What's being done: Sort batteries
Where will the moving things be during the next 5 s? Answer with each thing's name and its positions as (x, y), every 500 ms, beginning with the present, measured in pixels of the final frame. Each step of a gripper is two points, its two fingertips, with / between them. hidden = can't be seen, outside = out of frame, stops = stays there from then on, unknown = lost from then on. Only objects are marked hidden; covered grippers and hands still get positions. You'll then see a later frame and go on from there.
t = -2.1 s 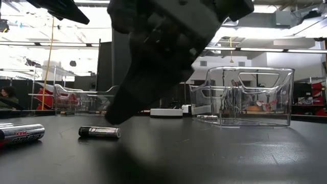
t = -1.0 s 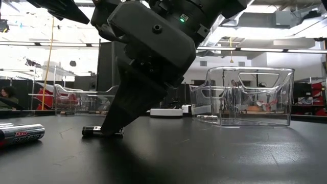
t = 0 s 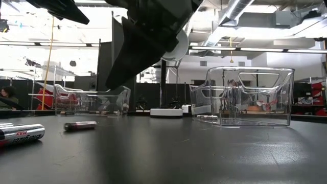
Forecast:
small black and silver battery: (80, 126) (58, 123) (41, 122) (79, 121) (118, 120) (136, 120) (140, 120) stops
left gripper: (86, 24)/(89, 21) (53, 72)/(59, 69) (20, 124)/(34, 122) (41, 103)/(51, 100) (62, 81)/(67, 79) (63, 72)/(67, 70) (49, 81)/(55, 79) (27, 94)/(35, 92) (9, 101)/(18, 99) (23, 97)/(29, 94) (34, 97)/(39, 94)
right gripper: (110, 89)/(107, 85) (113, 98)/(110, 95) (111, 97)/(107, 94) (119, 106)/(119, 103) (127, 115)/(131, 113) (132, 120)/(138, 119) (134, 122)/(140, 120) (134, 122)/(140, 120) (133, 123)/(139, 120) (135, 123)/(140, 120) (142, 123)/(144, 121)

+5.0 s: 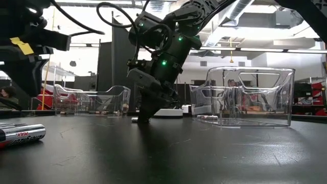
small black and silver battery: (141, 120) (141, 120) (142, 121) (143, 107) (165, 87) (194, 67) (210, 92) (208, 109) (208, 118) stops
left gripper: (34, 97)/(39, 94) (37, 97)/(43, 94) (37, 97)/(43, 94) (39, 96)/(45, 94) (40, 95)/(46, 93) (41, 95)/(47, 93) (48, 95)/(53, 93) (48, 95)/(53, 93) (50, 92)/(57, 90) (45, 81)/(52, 79) (19, 89)/(30, 88)
right gripper: (142, 123)/(144, 121) (142, 123)/(144, 121) (143, 124)/(145, 121) (144, 109)/(146, 107) (167, 89)/(169, 87) (196, 69)/(198, 67) (212, 94)/(214, 92) (207, 101)/(212, 100) (202, 85)/(205, 83) (194, 49)/(193, 45) (187, 28)/(184, 22)

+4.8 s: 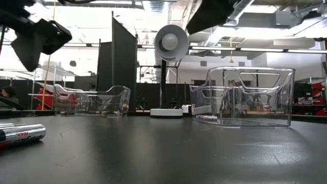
Energizer AA battery: (15, 136) (15, 136) (29, 138) (57, 142) (93, 146) (129, 150) (158, 154) (181, 156) (197, 157) (186, 156) (180, 155)
Energizer AA battery: (3, 131) (3, 131) (13, 135) (30, 140) (47, 143) (54, 144) (58, 144) stops
Energizer AA battery: (1, 127) (1, 127) (2, 130) (2, 131) (5, 133) (12, 132) (43, 118) (107, 74) (177, 21) (211, 40) (230, 76)
left gripper: (30, 72)/(36, 68) (3, 116)/(20, 118) (0, 130)/(16, 128) (0, 136)/(14, 131) (0, 139)/(18, 133) (4, 141)/(21, 134) (37, 125)/(50, 118) (106, 77)/(112, 72) (179, 20)/(181, 17) (214, 39)/(217, 35) (234, 76)/(238, 72)
right gripper: (190, 34)/(187, 29) (183, 18)/(178, 10) (183, 18)/(179, 10) (183, 18)/(179, 9) (184, 17)/(180, 8) (184, 16)/(180, 7) (184, 14)/(180, 5) (185, 12)/(181, 3) outside outside outside

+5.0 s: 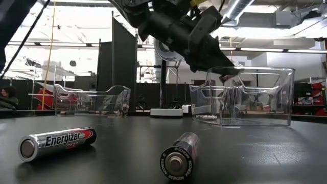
Energizer AA battery: (180, 155) (180, 155) (180, 155) (180, 155) (180, 155) (180, 155) (180, 155) (182, 156) (182, 154) (172, 113) (157, 64)
Energizer AA battery: (230, 76) (237, 111) (239, 121) (239, 121) (239, 121) (239, 121) (239, 121) hidden (239, 121) stops
left gripper: (234, 76)/(238, 72) (228, 73)/(234, 68) (204, 50)/(210, 45) (105, 63)/(119, 67) (85, 61)/(96, 62) (87, 61)/(94, 60) (89, 63)/(93, 61) stops
right gripper: outside outside outside outside outside outside (244, 156)/(172, 133) (214, 170)/(165, 151) (196, 165)/(168, 151) (178, 120)/(163, 112) (159, 68)/(152, 64)

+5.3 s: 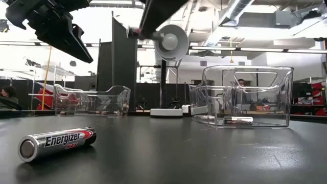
Energizer AA battery: (146, 35) (188, 29) (228, 61) (251, 87) (257, 108) (260, 121) stops
left gripper: (90, 63)/(93, 60) (86, 62)/(89, 59) (82, 69)/(87, 67) (85, 75)/(90, 73) (89, 78)/(95, 76) (87, 72)/(97, 71) (76, 78)/(96, 77) (93, 79)/(103, 78) (97, 66)/(103, 64) (95, 54)/(102, 53) (92, 46)/(100, 45)
right gripper: (148, 38)/(142, 35) (190, 30)/(186, 28) (227, 65)/(227, 61) (249, 91)/(251, 88) (257, 102)/(255, 99) (244, 86)/(240, 83) (205, 35)/(207, 32) (159, 17)/(155, 12) (121, 89)/(102, 83) (100, 130)/(76, 115) (89, 155)/(67, 136)

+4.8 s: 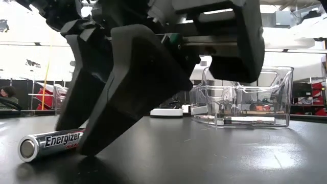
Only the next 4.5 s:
Energizer AA battery: (57, 145) (62, 146) (66, 147) (78, 123) (51, 25) (114, 27) (177, 29) (213, 53) (249, 77) (259, 97)
left gripper: (93, 47)/(101, 46) (90, 45)/(98, 44) (89, 45)/(97, 43) (90, 45)/(98, 43) (95, 29)/(99, 26) (95, 29)/(99, 26) (96, 30)/(99, 27) (92, 39)/(95, 36) (87, 48)/(90, 45) (84, 53)/(86, 49)
right gripper: (87, 154)/(61, 133) (93, 157)/(76, 141) (93, 155)/(82, 143) (100, 131)/(91, 121) (77, 39)/(71, 31) (130, 37)/(125, 31) (182, 35)/(179, 31) (218, 58)/(215, 54) (253, 81)/(251, 77) (265, 101)/(263, 97)

